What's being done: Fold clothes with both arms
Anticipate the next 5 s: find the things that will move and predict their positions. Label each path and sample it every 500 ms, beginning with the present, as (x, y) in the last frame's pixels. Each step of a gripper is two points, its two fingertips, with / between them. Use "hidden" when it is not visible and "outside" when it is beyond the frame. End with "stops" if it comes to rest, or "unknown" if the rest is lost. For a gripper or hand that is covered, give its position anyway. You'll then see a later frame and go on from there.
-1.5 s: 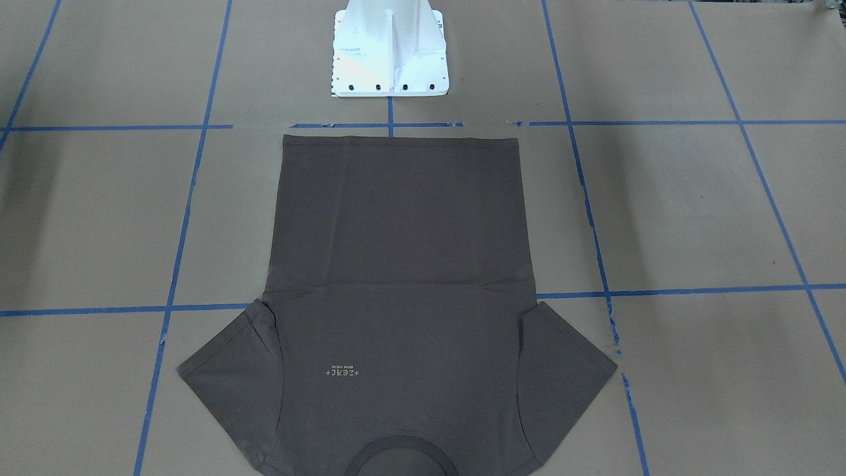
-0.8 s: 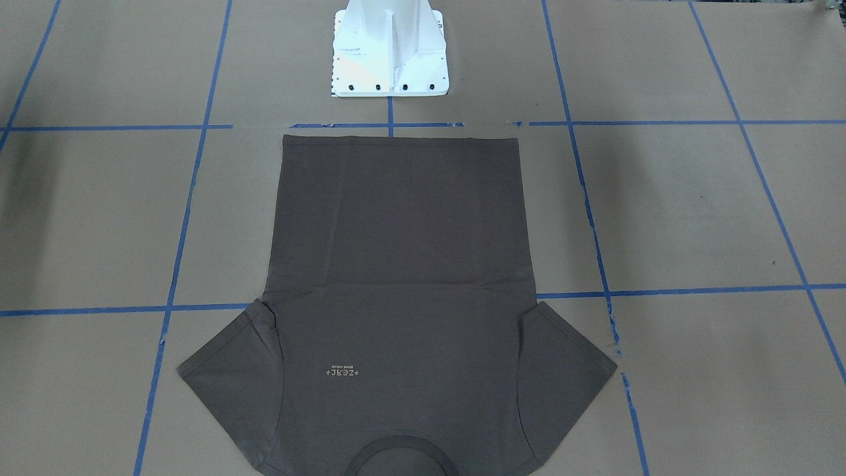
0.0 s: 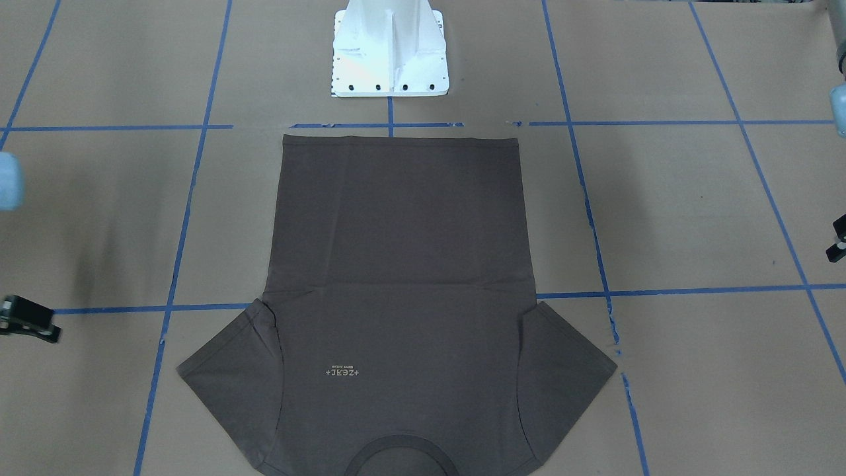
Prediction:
robot's left gripper: outside/(833, 259) outside/(827, 266) outside/(827, 266) outside/(827, 266) outside/(827, 266) outside/(827, 267) outside/(827, 268) outside/(827, 268) outside/(827, 268) outside/(824, 274) (803, 312)/(746, 301)
robot's right gripper: (53, 334)/outside (186, 367)/(133, 371) (208, 374)/(156, 377) (212, 368)/(161, 371) (207, 368)/(173, 370) (200, 370)/(194, 370) (219, 372)/(218, 372) (285, 381)/(284, 381) (348, 384)/(347, 384) (351, 383)/(336, 386) (291, 355)/(239, 360)

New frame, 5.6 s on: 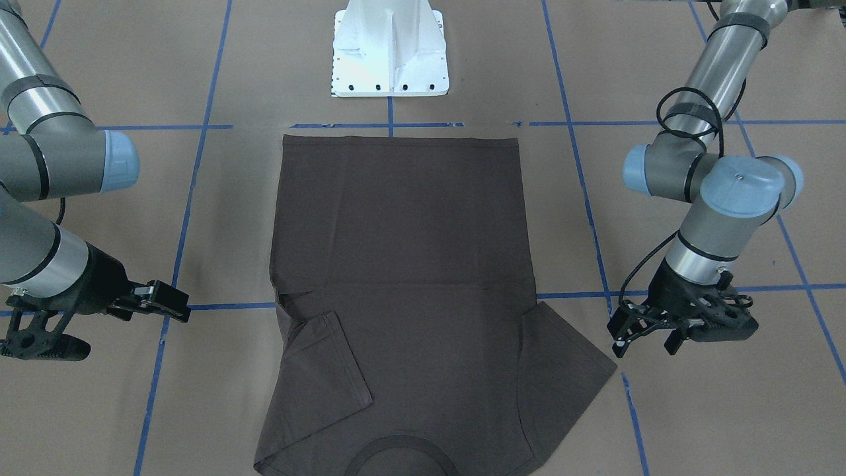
robot's left gripper: (669, 351)/(620, 353) (643, 372)/(597, 377) (634, 374)/(589, 380) (628, 374)/(585, 378) (620, 376)/(590, 379) (613, 378)/(597, 380) (604, 379)/(603, 379) (608, 376)/(602, 377) (636, 366)/(591, 372) stops

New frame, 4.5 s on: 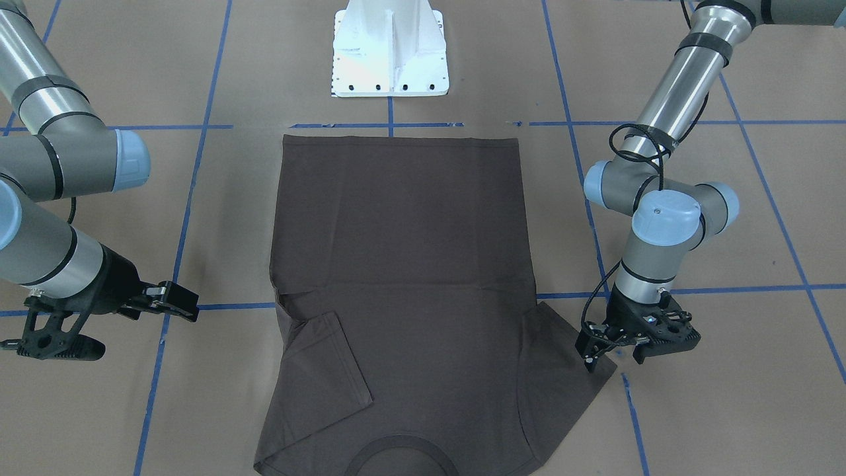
dark brown T-shirt: (412, 327) (412, 327) (412, 327) (412, 326) (411, 326) (408, 323) (403, 318) stops
robot's left gripper: (635, 363)/(590, 370) (631, 364)/(590, 371) (619, 368)/(595, 371) (612, 369)/(598, 371) (602, 369)/(601, 369) (578, 362)/(577, 363) (483, 353)/(482, 353) (451, 353)/(450, 354) (449, 336)/(419, 340) (480, 266)/(431, 266) (489, 192)/(440, 182)
robot's right gripper: (194, 315)/(142, 314) (193, 315)/(141, 314) (192, 316)/(140, 314) (192, 316)/(139, 314) (190, 316)/(138, 314) (189, 316)/(137, 314) (188, 316)/(135, 315) (186, 317)/(134, 315) (185, 315)/(133, 313) (185, 263)/(135, 262) (212, 195)/(166, 196)

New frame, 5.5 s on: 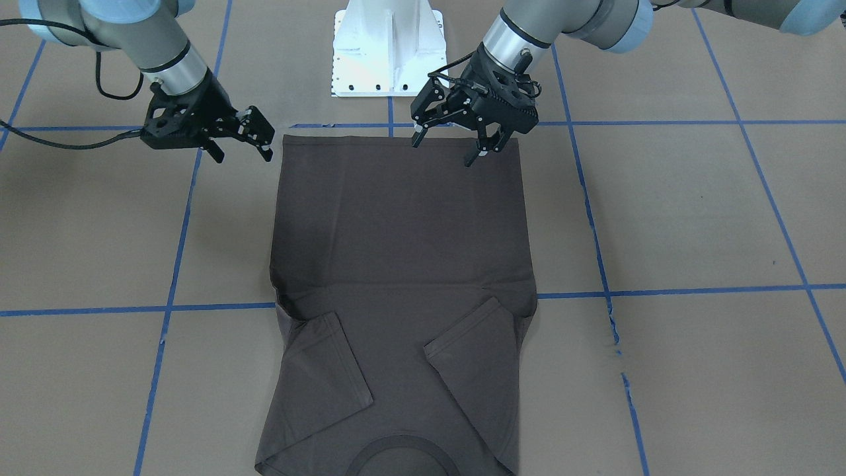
robot's left gripper: (463, 164)/(415, 146) (457, 160)/(409, 135) (464, 136)/(415, 105) (477, 134)/(429, 103) (489, 165)/(443, 146) (497, 186)/(454, 174) (507, 186)/(464, 175) (506, 183)/(463, 171) (506, 183)/(463, 171) (507, 183)/(464, 172) (536, 186)/(494, 179)
robot's right gripper: (267, 159)/(223, 161) (294, 143)/(250, 145) (304, 130)/(262, 134) (303, 130)/(260, 134) (304, 128)/(262, 132) (309, 132)/(268, 134) (305, 144)/(265, 142) (306, 144)/(266, 141) (299, 146)/(277, 144) (288, 146)/(287, 146) (292, 140)/(291, 140)

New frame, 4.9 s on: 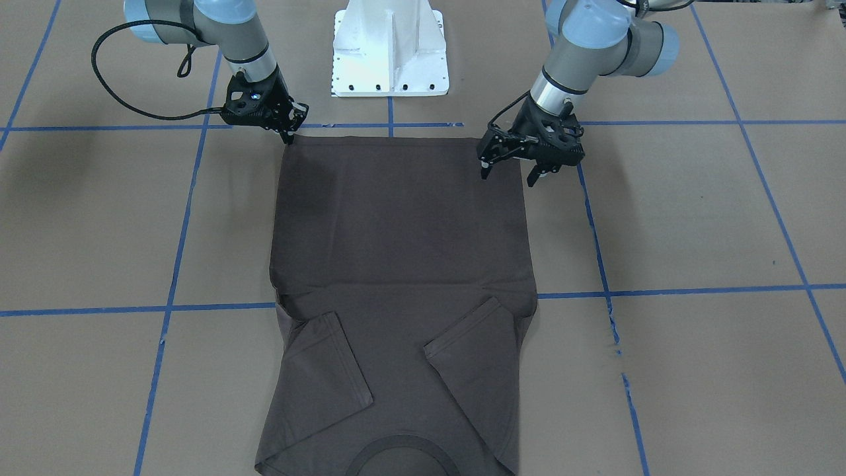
dark brown T-shirt: (399, 315) (399, 315) (399, 315) (399, 315) (399, 315) (399, 315) (399, 315) (399, 314) (400, 311) (400, 308) (390, 267)
robot's left gripper: (527, 186)/(484, 178) (567, 175)/(527, 175) (547, 154)/(513, 163) (537, 147)/(505, 158) (526, 142)/(494, 153) (525, 140)/(494, 152) (523, 142)/(497, 152) (518, 146)/(501, 152) (510, 148)/(508, 149) (506, 140)/(505, 140) (493, 97)/(492, 97)
robot's right gripper: (291, 142)/(289, 142) (296, 137)/(295, 137) (299, 133)/(298, 133) (300, 133)/(299, 133) (300, 132)/(299, 132) (300, 132)/(298, 132) (299, 132)/(297, 132) (298, 132)/(297, 132) (297, 132)/(296, 132) (290, 129)/(289, 129) (267, 93)/(266, 93)

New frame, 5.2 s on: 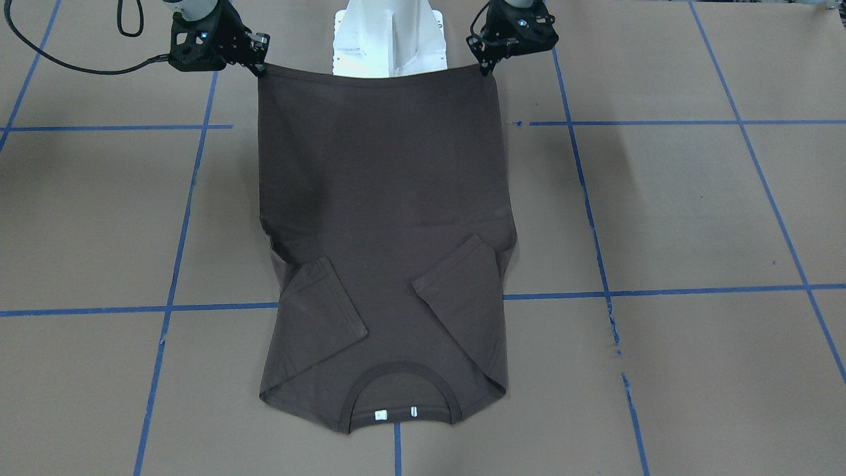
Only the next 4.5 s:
dark brown T-shirt: (385, 247) (387, 217) (387, 232) (386, 255) (386, 277) (387, 283) stops
robot's left gripper: (486, 75)/(484, 75) (477, 40)/(475, 40) (495, 81)/(493, 81) (511, 150)/(509, 150) (532, 230)/(530, 230) (525, 279)/(523, 279) (533, 306)/(531, 307) (531, 313)/(529, 314) (526, 314)/(524, 314) (530, 315)/(499, 322)
robot's right gripper: (263, 74)/(262, 74) (261, 63)/(260, 63) (246, 125)/(245, 125) (237, 197)/(236, 197) (235, 257)/(234, 257) (243, 292)/(241, 292) (245, 315)/(244, 315) (242, 322)/(240, 321) (246, 321)/(245, 321) (257, 325)/(230, 318)

